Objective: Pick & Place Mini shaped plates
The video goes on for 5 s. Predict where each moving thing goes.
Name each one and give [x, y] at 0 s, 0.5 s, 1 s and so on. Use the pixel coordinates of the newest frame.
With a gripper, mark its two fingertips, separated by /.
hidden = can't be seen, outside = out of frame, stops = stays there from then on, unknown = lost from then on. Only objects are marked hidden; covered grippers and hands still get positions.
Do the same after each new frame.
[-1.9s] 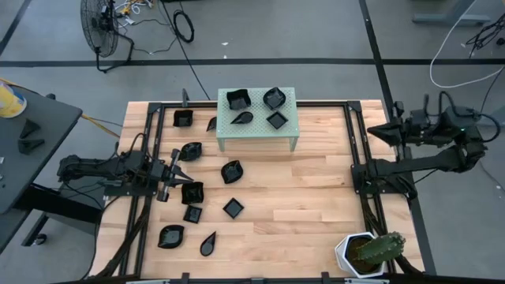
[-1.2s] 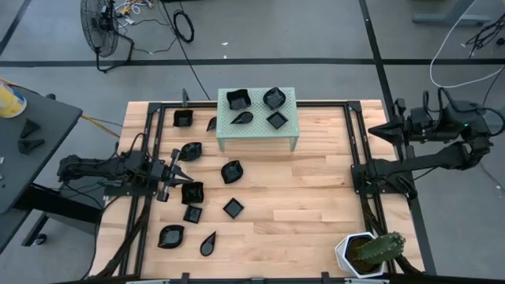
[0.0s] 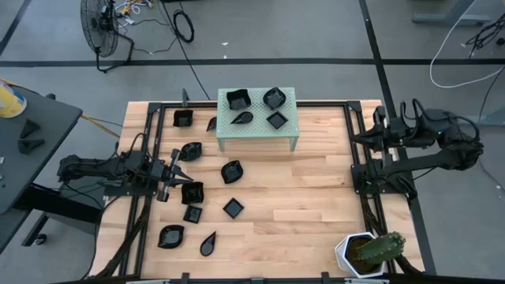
robot's left gripper: [193, 180]/[192, 182] [193, 180]/[192, 182] [194, 176]/[194, 178] [195, 173]/[195, 174] [193, 170]/[193, 171] [182, 163]/[182, 164] [179, 139]/[177, 148] [188, 118]/[194, 134] [181, 100]/[192, 114] [176, 94]/[188, 107] [181, 95]/[192, 107]

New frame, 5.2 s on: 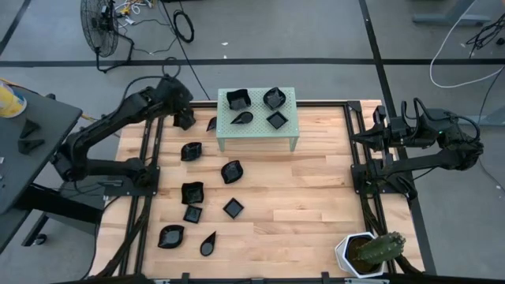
robot's left gripper: [184, 97]/[194, 110] [184, 99]/[194, 111] [188, 100]/[196, 111] [187, 110]/[196, 121] [186, 119]/[198, 124] [189, 114]/[202, 117] [189, 119]/[200, 121] [192, 119]/[199, 120] [193, 120]/[197, 121] stops

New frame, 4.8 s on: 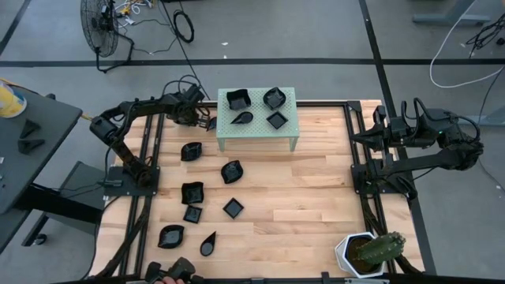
black wavy square dish: [182, 117] [181, 118] [180, 117] [185, 105] [203, 96] [228, 93] [238, 93] [238, 96] stops
robot's left gripper: [195, 122]/[195, 122] [193, 124]/[193, 124] [190, 121]/[190, 121] [192, 110]/[192, 110] [211, 93]/[211, 93] [233, 96]/[233, 96] [238, 103]/[238, 103] [238, 102]/[239, 105] [231, 95]/[234, 103] [213, 93]/[218, 100] [206, 95]/[212, 101]

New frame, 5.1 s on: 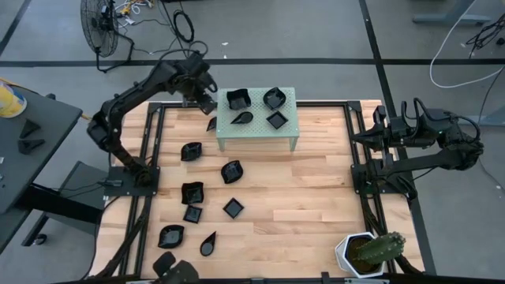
black teardrop dish: [215, 123] [215, 123] [215, 123] [215, 123] [214, 123] [212, 123] [212, 124] [207, 122] [202, 115] [204, 114] [213, 110]
robot's left gripper: [203, 99]/[209, 104] [200, 113]/[206, 116] [202, 121]/[209, 123] [206, 124]/[213, 126] [207, 126]/[213, 128] [209, 127]/[210, 128] [209, 129]/[209, 129] [202, 124]/[202, 124] [198, 117]/[198, 117] [199, 116]/[199, 116] [209, 112]/[210, 112]

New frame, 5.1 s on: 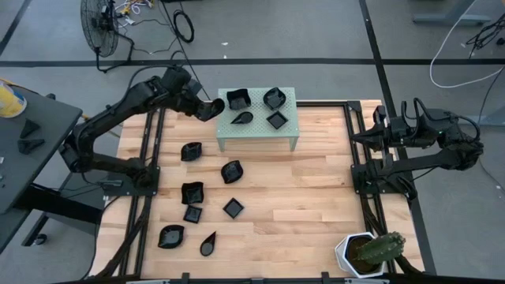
black teardrop dish: [215, 109] [228, 111] [239, 113] [241, 115] stops
robot's left gripper: [212, 112]/[212, 112] [227, 105]/[227, 105] [232, 117]/[233, 117] [234, 116]/[235, 117] [239, 115]/[239, 116] [238, 114]/[238, 115] [238, 114]/[239, 115] [234, 115]/[238, 118] [218, 118]/[221, 121] [199, 131]/[204, 133] [190, 139]/[195, 141]

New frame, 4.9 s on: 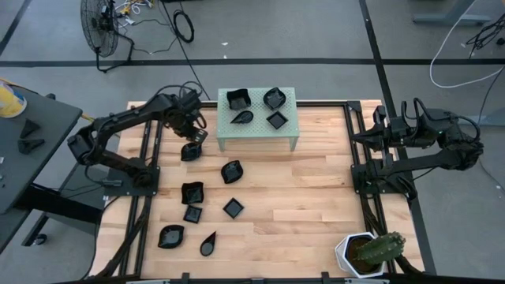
black leaf-shaped dish: [191, 151] [191, 151] [191, 151] [190, 151] [190, 151] [191, 152] [193, 152] [194, 149] [193, 134] [201, 107] [215, 87]
robot's left gripper: [192, 137]/[197, 139] [186, 139]/[196, 144] [183, 143]/[192, 148] [181, 145]/[190, 149] [184, 149]/[189, 151] [185, 151]/[188, 153] [188, 151]/[189, 151] [187, 150]/[187, 150] [184, 134]/[184, 134] [191, 102]/[191, 102] [222, 78]/[222, 78]

